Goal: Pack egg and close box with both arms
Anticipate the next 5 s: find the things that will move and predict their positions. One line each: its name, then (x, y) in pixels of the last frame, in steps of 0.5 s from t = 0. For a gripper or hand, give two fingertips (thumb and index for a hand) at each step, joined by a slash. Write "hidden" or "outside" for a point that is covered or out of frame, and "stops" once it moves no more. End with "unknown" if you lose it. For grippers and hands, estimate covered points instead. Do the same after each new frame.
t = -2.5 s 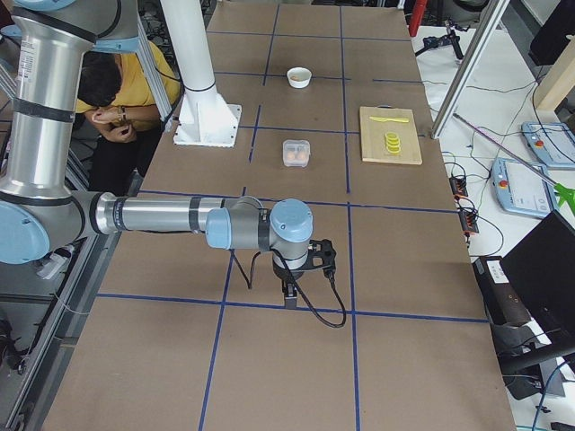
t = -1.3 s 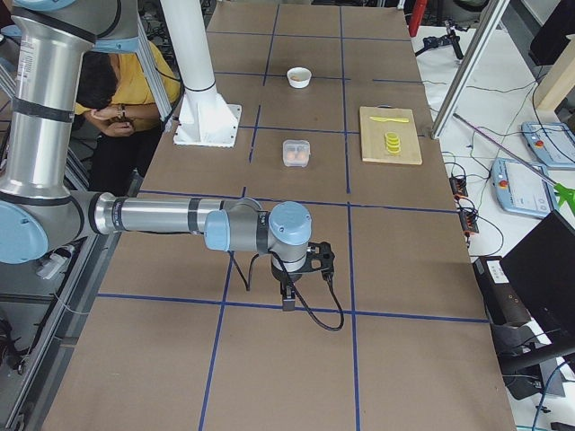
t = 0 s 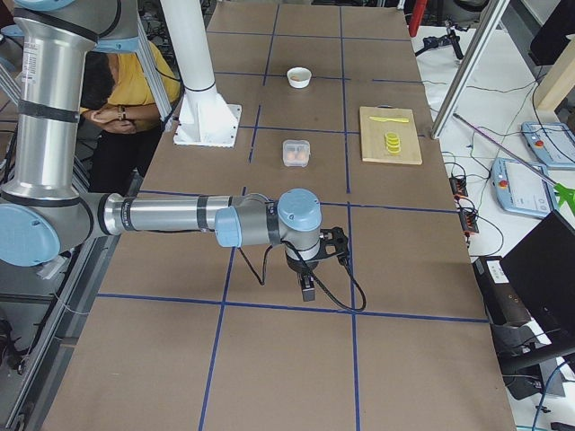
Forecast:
hand on the left: (128, 123)/(133, 129) (128, 132)/(133, 139) (130, 135)/(132, 143) (132, 138)/(132, 145) (127, 136)/(125, 144) (111, 127)/(109, 136) (118, 123)/(116, 131) (126, 124)/(125, 130) (112, 134)/(107, 141) (113, 132)/(110, 138) (108, 123)/(107, 131)
hand on the right: (95, 111)/(91, 118) (101, 117)/(98, 123) (103, 122)/(99, 129) (105, 128)/(100, 134) (107, 130)/(101, 137) (109, 128)/(103, 134) (114, 135)/(110, 142) (119, 144)/(118, 151) (118, 144)/(117, 150) (118, 141)/(115, 149) (114, 143)/(112, 151)
robot's left gripper: outside outside outside outside outside/(342, 5) (350, 4)/(337, 10) (335, 27)/(324, 33) (314, 55)/(307, 60) (304, 67)/(298, 72) (301, 72)/(294, 77) (298, 75)/(292, 80)

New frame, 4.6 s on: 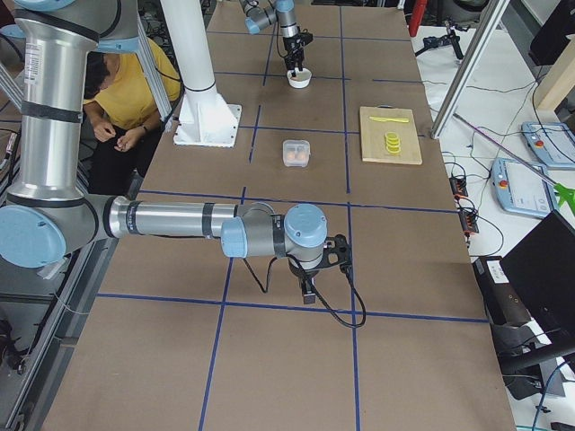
brown egg: (295, 78) (295, 78) (296, 77) (300, 74) (305, 71) (307, 73) (304, 91) (301, 108) (298, 125) (295, 135) (292, 143)
hand on the left: (114, 131)/(111, 137) (105, 120)/(106, 129) (97, 110)/(101, 120) (98, 108)/(98, 116) (99, 107)/(95, 113) (100, 106)/(94, 110) (103, 106)/(103, 111) (106, 105)/(111, 112) (107, 111)/(115, 119) (100, 149)/(99, 156) (103, 159)/(99, 166)
hand on the right: (119, 140)/(115, 148) (113, 144)/(111, 152) (107, 148)/(107, 156) (111, 151)/(111, 160) (115, 154)/(114, 163) stops
robot's left gripper: (300, 73)/(294, 78) (298, 76)/(291, 81) (296, 79)/(290, 84) (295, 80)/(291, 84) (298, 76)/(293, 79) (315, 72)/(308, 75) (318, 83)/(309, 85) (307, 105)/(298, 107) (303, 126)/(293, 128) (299, 137)/(289, 140) (298, 140)/(287, 143)

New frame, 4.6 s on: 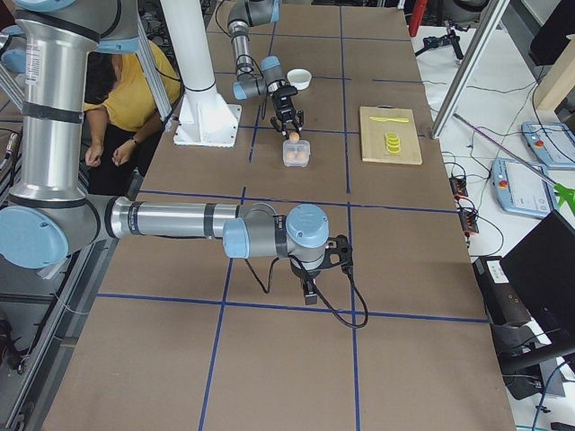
hand on the left: (99, 159)/(94, 166) (105, 159)/(100, 166) (111, 161)/(108, 169) (115, 148)/(116, 155) (118, 116)/(123, 120) (121, 84)/(130, 85) (107, 140)/(108, 147) (107, 155)/(108, 162) (111, 160)/(113, 167) (113, 164)/(117, 170) (113, 163)/(118, 170)
robot's left gripper: (299, 138)/(289, 141) (299, 140)/(287, 143) (302, 136)/(282, 141) (311, 128)/(290, 133) (330, 97)/(312, 102) (362, 32)/(347, 42) outside/(351, 12) outside outside outside outside
robot's right gripper: (303, 265)/(308, 296) (303, 265)/(308, 296) (303, 266)/(308, 297) (303, 266)/(308, 296) (305, 268)/(310, 299) (306, 274)/(311, 304) (307, 271)/(313, 301) (309, 260)/(315, 290) (309, 226)/(312, 253) (304, 190)/(304, 209) (302, 160)/(302, 162)

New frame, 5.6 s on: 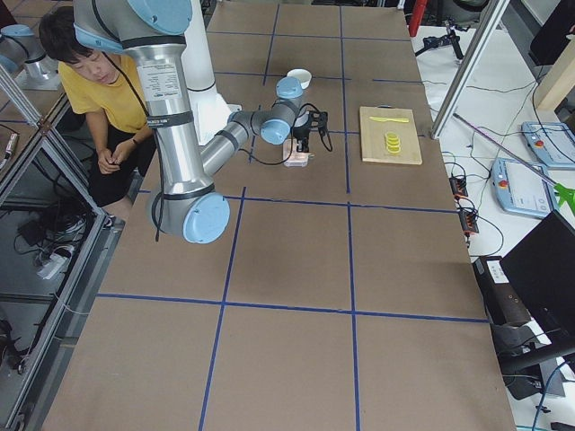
hand on the right: (114, 155)/(112, 163) outside outside outside (120, 159)/(121, 168) (118, 159)/(119, 168) (119, 159)/(119, 169) (119, 160)/(120, 171) (119, 161)/(122, 174) stops
robot's right gripper: (305, 151)/(305, 151) (314, 173)/(315, 174) (321, 215)/(324, 231) (307, 268)/(311, 298) (295, 281)/(297, 312) (291, 277)/(292, 308) stops

